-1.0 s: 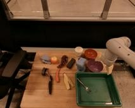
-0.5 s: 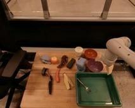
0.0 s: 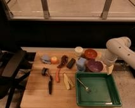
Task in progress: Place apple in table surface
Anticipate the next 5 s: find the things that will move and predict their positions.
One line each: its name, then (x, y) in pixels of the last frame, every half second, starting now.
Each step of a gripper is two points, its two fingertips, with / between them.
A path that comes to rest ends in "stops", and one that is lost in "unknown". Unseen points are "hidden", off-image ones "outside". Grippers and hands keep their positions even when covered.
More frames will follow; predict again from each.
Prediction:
robot's right gripper: (107, 74)/(96, 62) (107, 75)/(96, 62) (107, 74)/(96, 62) (102, 70)/(89, 59) (86, 67)/(73, 58) (83, 67)/(69, 59) (81, 65)/(67, 57) (66, 60)/(54, 53) (58, 59)/(46, 53) (58, 59)/(46, 52) (57, 60)/(47, 53)

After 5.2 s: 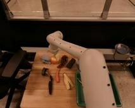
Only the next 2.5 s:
robot's right gripper: (57, 61)/(48, 54) (57, 65)/(50, 58) (55, 64)/(52, 61) (52, 56)/(52, 56) (53, 55)/(49, 52) (57, 63)/(49, 56)

